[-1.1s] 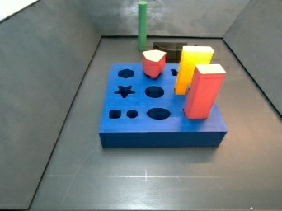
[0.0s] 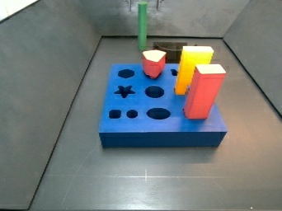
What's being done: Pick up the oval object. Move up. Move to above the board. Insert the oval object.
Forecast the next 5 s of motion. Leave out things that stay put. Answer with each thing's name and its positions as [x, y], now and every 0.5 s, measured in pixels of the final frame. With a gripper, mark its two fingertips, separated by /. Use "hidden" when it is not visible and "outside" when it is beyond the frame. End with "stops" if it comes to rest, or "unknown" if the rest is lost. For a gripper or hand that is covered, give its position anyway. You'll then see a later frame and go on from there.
green oval peg: [142, 26] [143, 25] [144, 24] [145, 20] [147, 12] [149, 5] [150, 3] [147, 6] [142, 10] [136, 15] [132, 19]
gripper: [158, 10]/[133, 11] [151, 10]/[140, 11] [151, 10]/[140, 11] [151, 6]/[140, 7] outside outside outside outside outside outside outside

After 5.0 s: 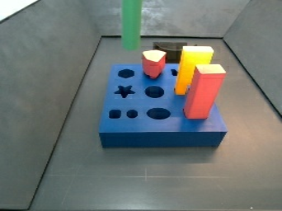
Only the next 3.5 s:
green oval peg: [132, 19] [141, 26] [150, 31] [158, 36] [161, 41] [160, 46] [166, 52] [175, 57]
gripper: outside outside outside outside outside [170, 24]/[160, 15] [180, 24]/[172, 15] [190, 30]/[184, 21]

